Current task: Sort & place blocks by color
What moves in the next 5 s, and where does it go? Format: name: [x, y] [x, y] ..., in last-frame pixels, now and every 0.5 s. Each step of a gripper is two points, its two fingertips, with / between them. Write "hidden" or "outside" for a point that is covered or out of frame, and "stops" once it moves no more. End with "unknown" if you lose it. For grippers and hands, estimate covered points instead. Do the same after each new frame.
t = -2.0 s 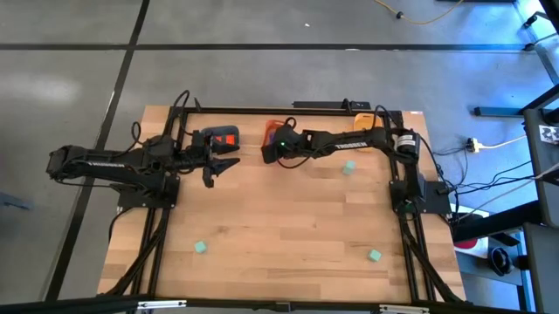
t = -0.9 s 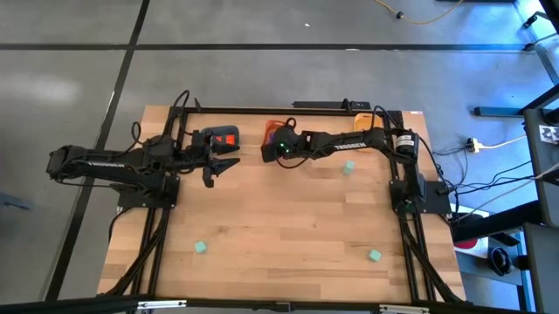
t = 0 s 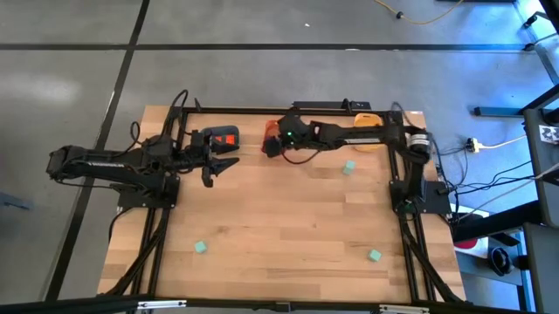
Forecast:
robot's right gripper: [266, 143]/[278, 137] [295, 169]/[302, 157] [309, 179]/[308, 163] [310, 185]/[308, 168] [327, 186]/[331, 172] [340, 172]/[349, 161] [348, 180]/[351, 167] [345, 177]/[350, 164] [341, 171]/[346, 157] stops

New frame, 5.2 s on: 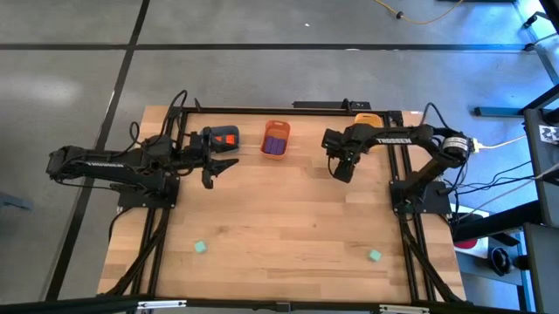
mint green block: hidden hidden hidden [300, 164] [321, 150] [343, 137] [361, 125] [362, 124] [362, 123] hidden hidden
robot's right gripper: [346, 168]/[348, 162] [307, 174]/[310, 168] [293, 174]/[295, 167] [299, 169]/[301, 162] [350, 122]/[356, 118] [363, 130]/[370, 128] [359, 128]/[365, 127] [355, 127]/[371, 125] [341, 107]/[354, 102] [322, 148]/[326, 135] [310, 178]/[310, 164]

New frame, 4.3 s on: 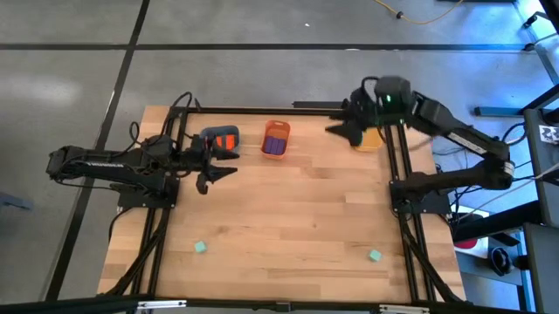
robot's right gripper: [326, 129]/[330, 118] [314, 175]/[317, 161] [309, 179]/[307, 161] [310, 180]/[306, 161] [311, 181]/[308, 163] [313, 185]/[311, 172] [368, 246]/[376, 234] [372, 258]/[383, 245] [368, 262]/[379, 248] [371, 262]/[379, 249] [372, 259]/[375, 252]

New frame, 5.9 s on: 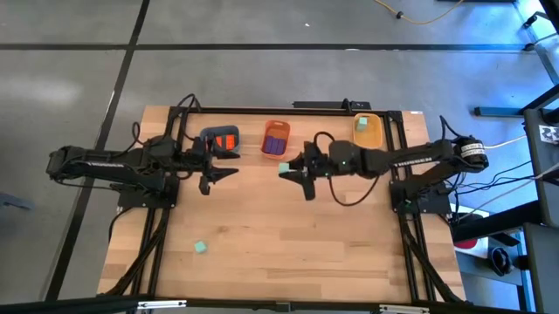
mint green block: [284, 168] [285, 165] [305, 148] hidden hidden hidden [357, 132] hidden [357, 132] stops
robot's left gripper: [240, 157]/[238, 170] [250, 164]/[249, 176] [253, 154]/[253, 166] [247, 153]/[246, 165] [243, 147]/[243, 160] [243, 144]/[243, 155] [243, 143]/[243, 155] [240, 149]/[239, 161] stops
robot's right gripper: [279, 175]/[279, 168] [280, 171]/[281, 164] [295, 160]/[297, 152] [356, 127]/[362, 124] [358, 137]/[364, 138] [357, 136]/[363, 136] [353, 133]/[369, 133] [333, 136]/[345, 132] [311, 179]/[311, 163] stops

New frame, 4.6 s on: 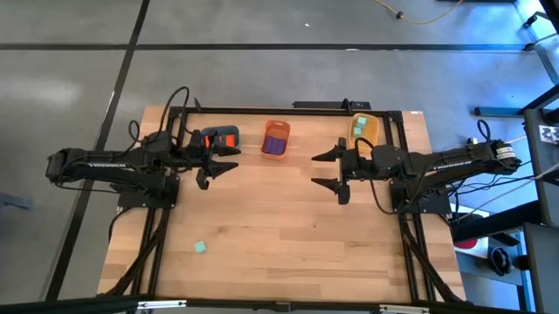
mint green block: [200, 247] [200, 247] [200, 247] hidden hidden hidden hidden hidden [249, 151] [274, 148] [286, 145]
robot's left gripper: [241, 152]/[238, 164] [241, 157]/[239, 168] [217, 213]/[210, 226] [200, 241]/[188, 249] [202, 241]/[190, 247] [206, 245]/[194, 250] [205, 246]/[196, 252] [226, 219]/[224, 226] [249, 150]/[250, 155] [280, 147]/[279, 149] [292, 143]/[291, 145]
robot's right gripper: [311, 179]/[311, 159] [311, 179]/[311, 159] [311, 179]/[311, 159] [311, 180]/[312, 160] [311, 176]/[313, 157] [311, 177]/[313, 158] [311, 177]/[313, 158] [311, 181]/[312, 162] [306, 182]/[306, 161] [288, 162]/[292, 141] [285, 160]/[289, 138]

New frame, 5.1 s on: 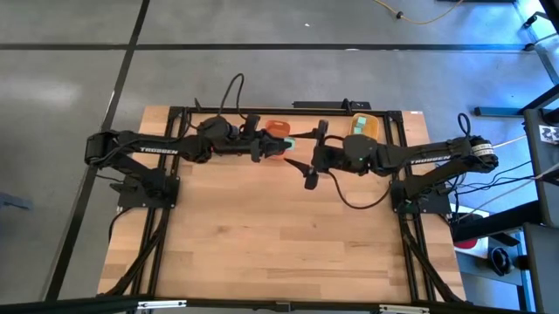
mint green block: [288, 144] [289, 144] [300, 142] [318, 136] [336, 138] [343, 148] [352, 123] hidden hidden [361, 138] [361, 139]
robot's left gripper: [292, 143]/[291, 145] [292, 144]/[291, 145] [292, 144]/[291, 145] [280, 128]/[277, 132] [260, 139]/[262, 152] [259, 148]/[260, 163] [258, 148]/[259, 162] [255, 141]/[256, 155] [245, 131]/[246, 145] stops
robot's right gripper: [284, 158]/[289, 136] [285, 154]/[288, 135] [284, 150]/[286, 141] [305, 143]/[307, 134] [340, 143]/[343, 135] [339, 153]/[340, 145] [346, 125]/[351, 119] [360, 131]/[367, 129] [357, 140]/[364, 139] [356, 141]/[364, 139] [355, 135]/[369, 131]

